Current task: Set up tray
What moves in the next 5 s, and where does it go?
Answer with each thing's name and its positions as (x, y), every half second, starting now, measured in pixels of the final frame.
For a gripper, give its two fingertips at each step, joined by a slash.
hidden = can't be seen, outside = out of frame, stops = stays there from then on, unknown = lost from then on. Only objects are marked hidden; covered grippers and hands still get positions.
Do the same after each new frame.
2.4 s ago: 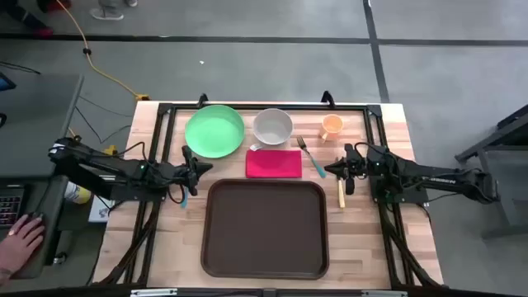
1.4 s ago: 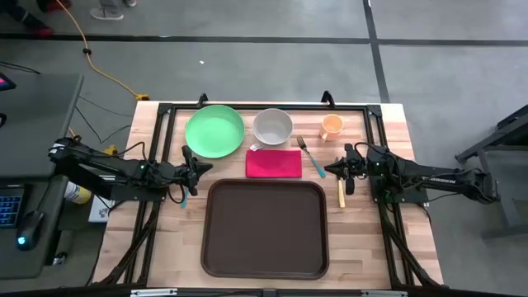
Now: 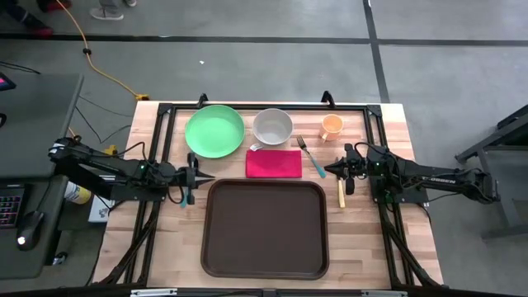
robot's right gripper: (324, 168)/(324, 168) (324, 168)/(324, 168) (324, 160)/(324, 160) (326, 149)/(326, 149) (350, 102)/(353, 100) (337, 102)/(347, 91) (322, 110)/(333, 102) (320, 123)/(332, 117) (318, 130)/(330, 125) (319, 129)/(326, 126) (320, 129)/(323, 128)

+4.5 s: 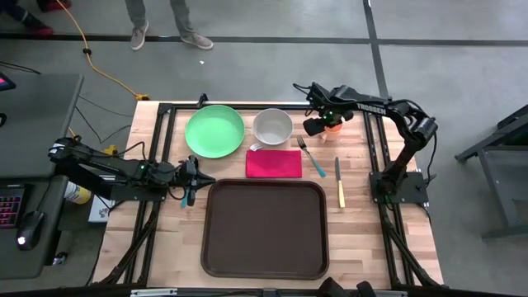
orange mug: (332, 127) (331, 128) (331, 129) (330, 133) (327, 153) hidden hidden hidden hidden hidden hidden
robot's right gripper: (319, 129)/(326, 126) (320, 129)/(323, 128) (321, 132)/(321, 132) (322, 134)/(322, 134) (318, 162)/(318, 162) (320, 189)/(320, 189) (310, 199)/(310, 199) (306, 201)/(306, 201) (308, 202)/(308, 202) (312, 202)/(312, 202) (313, 197)/(313, 197)

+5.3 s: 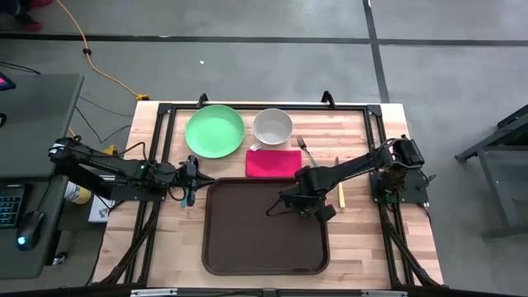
robot's left gripper: (215, 180)/(215, 183) (215, 180)/(215, 183) (215, 180)/(215, 183) (215, 178)/(216, 181) (204, 133)/(206, 136) (165, 106)/(168, 108) (173, 108)/(177, 111) (173, 116)/(181, 120) (178, 118)/(186, 122) (180, 124)/(192, 130) (180, 126)/(194, 130)
robot's right gripper: (313, 196)/(313, 196) (316, 200)/(314, 198) (315, 202)/(311, 193) (295, 179)/(294, 167) (295, 148)/(302, 138) (303, 135)/(310, 125) (342, 109)/(352, 101) (349, 104)/(358, 95) (370, 93)/(380, 84) (377, 92)/(387, 82) (379, 92)/(389, 82)

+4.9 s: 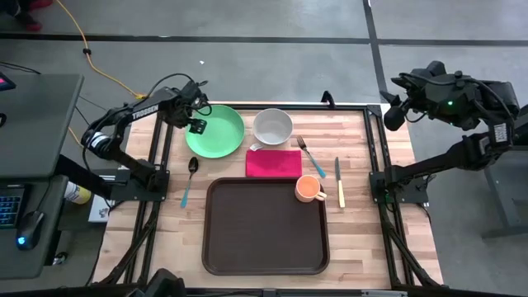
green plate: (214, 131) (214, 131) (214, 131) (216, 132) (218, 135) (219, 137) (217, 129) (217, 121) (217, 134) (220, 170) (232, 189)
robot's left gripper: (179, 125)/(194, 130) (182, 129)/(196, 132) (186, 134)/(199, 137) (188, 136)/(195, 138) (193, 137)/(194, 137) (193, 133)/(194, 133) (191, 123)/(191, 123) (187, 113)/(188, 113) (197, 114)/(197, 114) (198, 152)/(199, 152) (209, 167)/(209, 168)

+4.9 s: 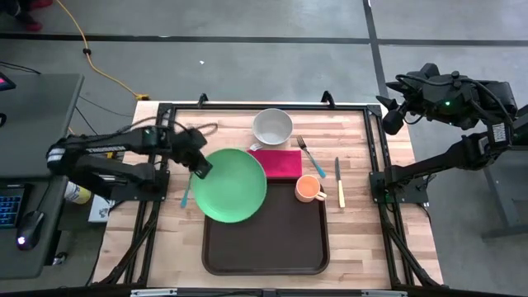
green plate: (229, 185) (246, 205) (263, 222) (275, 230) (279, 234) (283, 233) stops
robot's left gripper: (207, 163)/(208, 164) (221, 187)/(221, 187) (239, 206)/(240, 207) (253, 209)/(254, 209) (259, 208)/(259, 208) (260, 206)/(263, 210) (262, 201)/(266, 206) (253, 202)/(253, 203) (245, 217)/(245, 217) (247, 215)/(247, 215) (247, 219)/(247, 219)
robot's right gripper: (376, 97)/(385, 86) (375, 98)/(384, 87) (374, 100)/(382, 89) (373, 103)/(381, 92) stops

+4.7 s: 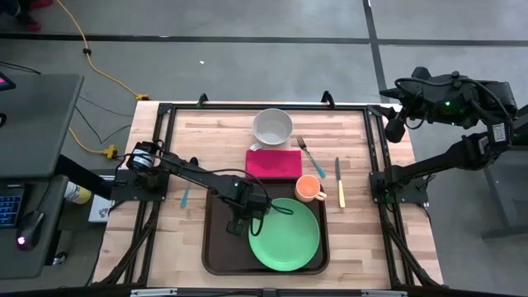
robot's left gripper: (248, 216)/(248, 216) (246, 223)/(245, 224) (254, 227)/(254, 228) (253, 225)/(253, 226) (252, 183)/(252, 184) (262, 121)/(263, 122) (259, 117)/(262, 119) (249, 116)/(261, 121) (250, 120)/(262, 125) (252, 127)/(263, 131) (257, 128)/(258, 129)

